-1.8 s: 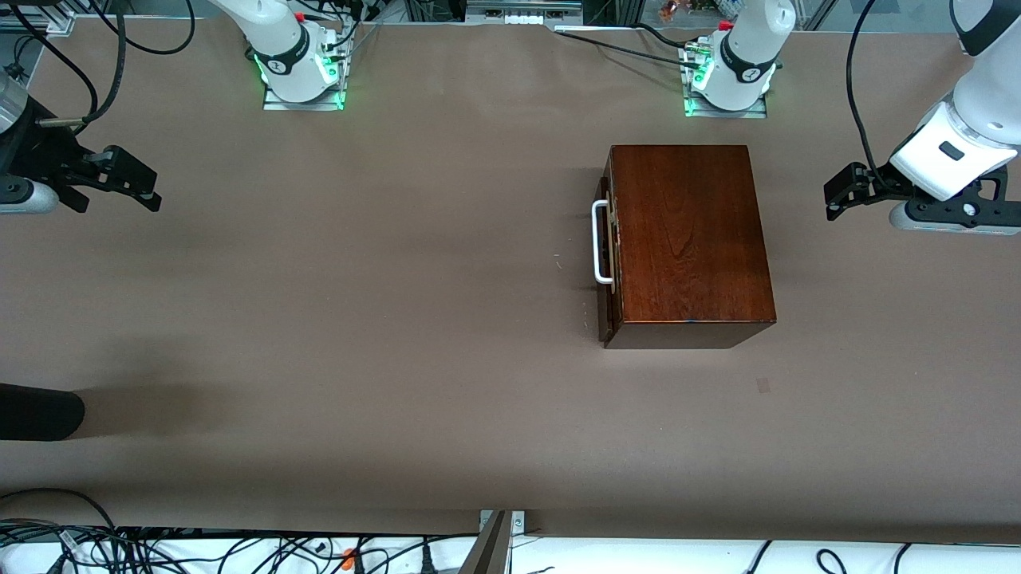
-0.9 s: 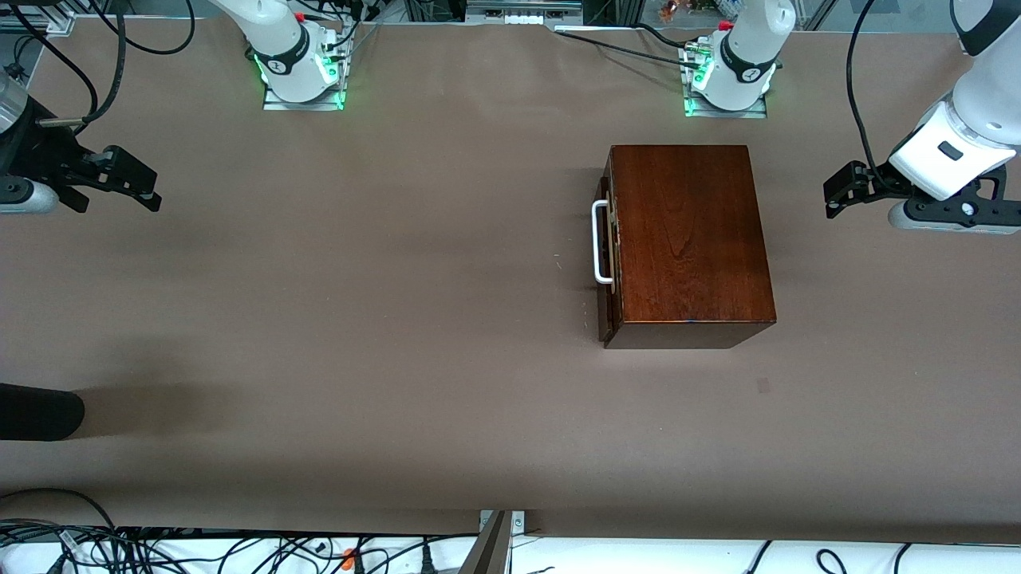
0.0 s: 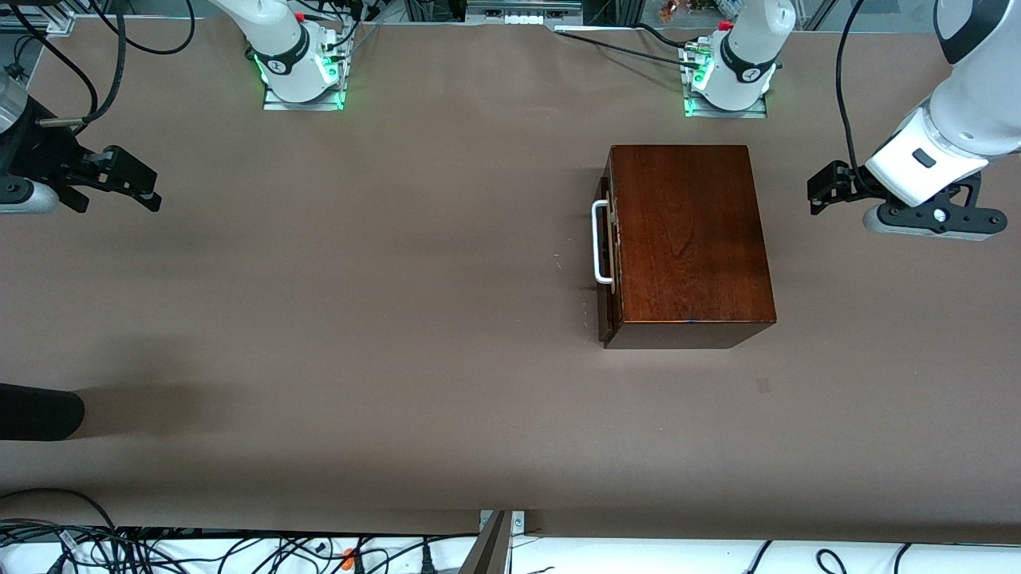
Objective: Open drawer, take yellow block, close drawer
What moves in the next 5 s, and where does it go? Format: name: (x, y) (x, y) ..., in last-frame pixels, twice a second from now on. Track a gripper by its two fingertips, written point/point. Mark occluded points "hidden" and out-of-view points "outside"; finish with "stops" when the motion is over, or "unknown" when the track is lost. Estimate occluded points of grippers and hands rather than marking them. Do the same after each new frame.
wooden drawer with white handle: (664, 244) (664, 244) (664, 244) (664, 244) (664, 244) (664, 244) (664, 244) (664, 244) (660, 244) (651, 244) (629, 244)
robot's left gripper: (816, 209)/(881, 214) (810, 206)/(874, 212) (711, 203)/(772, 213) (605, 221)/(658, 226) (562, 227)/(612, 229) (547, 225)/(594, 225) (555, 228)/(600, 227) (556, 235)/(599, 234) (553, 242)/(596, 240) (542, 245)/(585, 240) (518, 245)/(562, 242)

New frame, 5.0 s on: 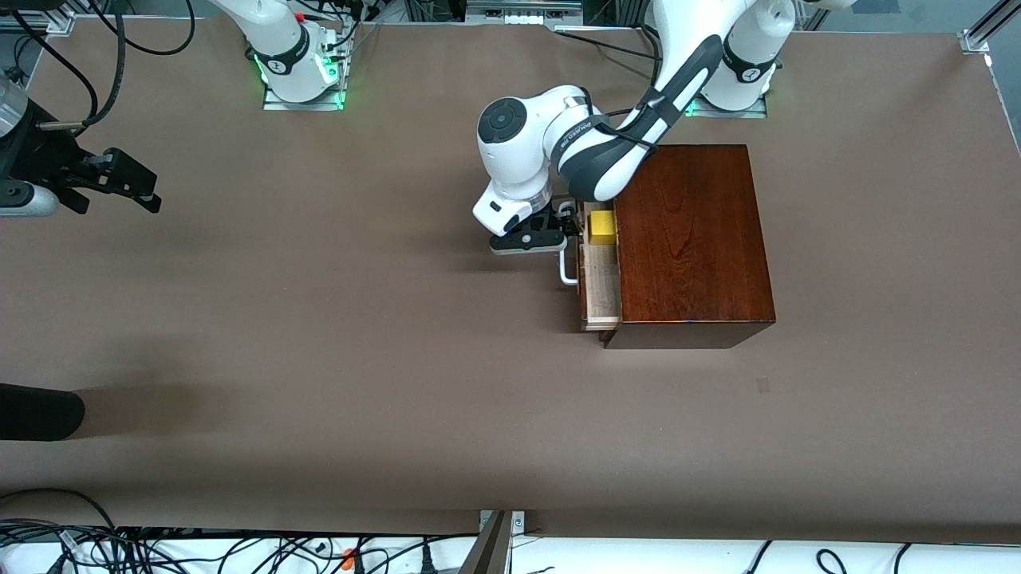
wooden drawer with white handle: (630, 244) (616, 244) (605, 244) stops
yellow block: (603, 226) (589, 226) (578, 226) (576, 226) hidden hidden (576, 226) stops
robot's left gripper: (520, 245)/(563, 242) (503, 242)/(547, 240) (491, 242)/(536, 241) (519, 224)/(568, 223) (629, 229)/(690, 231) (724, 223)/(788, 228) (814, 214)/(880, 222) stops
robot's right gripper: (89, 207)/(155, 207) (84, 207)/(150, 208) (84, 207)/(150, 208) (84, 207)/(150, 208) (84, 207)/(150, 208) (104, 210)/(167, 208) (184, 215)/(244, 205) (319, 217)/(374, 194) (458, 230)/(498, 195) (522, 254)/(541, 211) (558, 269)/(566, 227)

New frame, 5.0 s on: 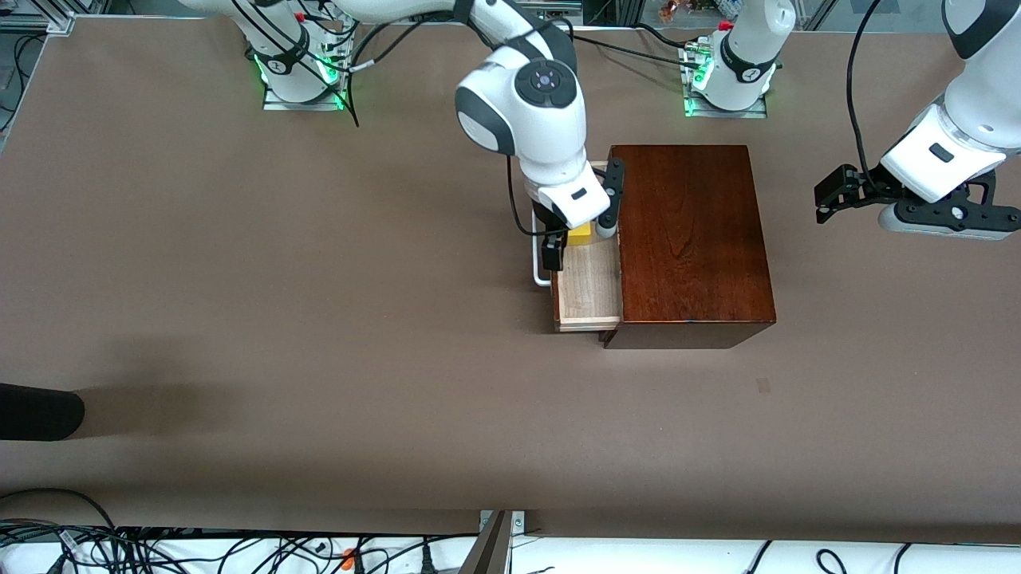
yellow block: (576, 226) (576, 226) (576, 226) (576, 226) (577, 226) (571, 219) (509, 224) (355, 257) (257, 284) (241, 294) (228, 303)
robot's left gripper: (821, 217)/(886, 223) (820, 217)/(885, 223) (819, 215)/(884, 222) (819, 213)/(884, 220) (819, 213)/(884, 219) (819, 213)/(884, 219) (817, 212)/(882, 219) (743, 176)/(800, 196) (611, 175)/(647, 218) (520, 195)/(527, 245) (505, 199)/(500, 243)
robot's right gripper: (557, 268)/(566, 226) (575, 253)/(577, 212) (577, 239)/(575, 198) (571, 243)/(568, 202) (572, 238)/(570, 214) (572, 228)/(571, 203) (511, 238)/(518, 208) (315, 263)/(337, 232) (200, 291)/(231, 265) (187, 302)/(218, 278) (206, 303)/(235, 289)

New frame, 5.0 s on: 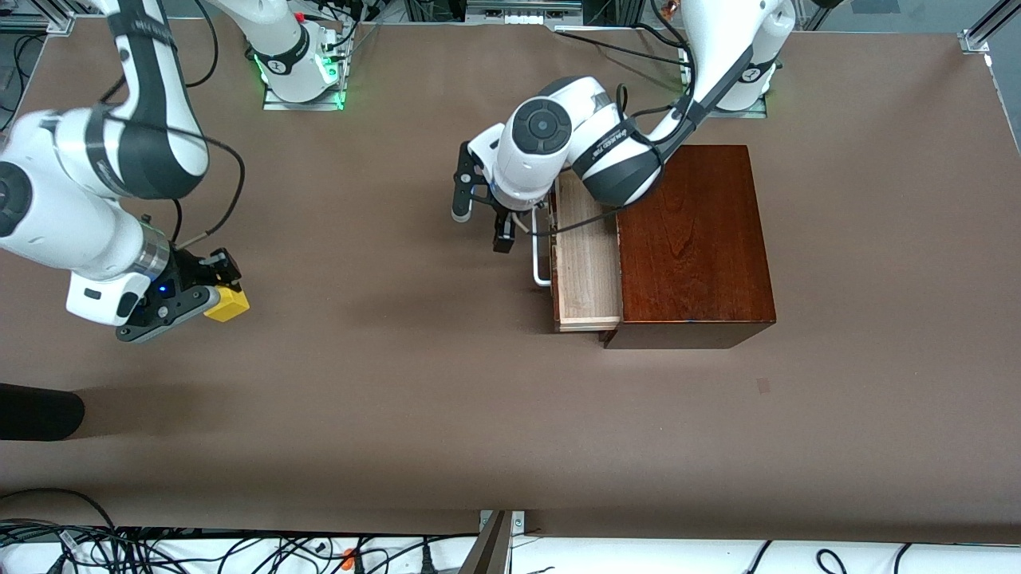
wooden drawer with white handle: (603, 244) (603, 244) (613, 244) (647, 244) (654, 244) (659, 244) stops
yellow block: (227, 303) (249, 307) (267, 316) (277, 313) stops
robot's left gripper: (504, 198)/(499, 242) (523, 217)/(517, 259) (538, 218)/(532, 260) (571, 223)/(569, 267) (586, 228)/(585, 273) (591, 231)/(591, 276) (598, 229)/(598, 275) (626, 190)/(650, 238) (733, 202)/(785, 242) (813, 215)/(885, 227) (830, 209)/(898, 214)
robot's right gripper: (205, 302)/(234, 288) (233, 304)/(259, 297) (252, 315)/(276, 311) (264, 311)/(288, 307) (233, 315)/(277, 308) (188, 273)/(239, 263) (146, 231)/(204, 221) (130, 214)/(189, 207) (112, 218)/(174, 210) (107, 223)/(170, 215) (113, 226)/(175, 218)

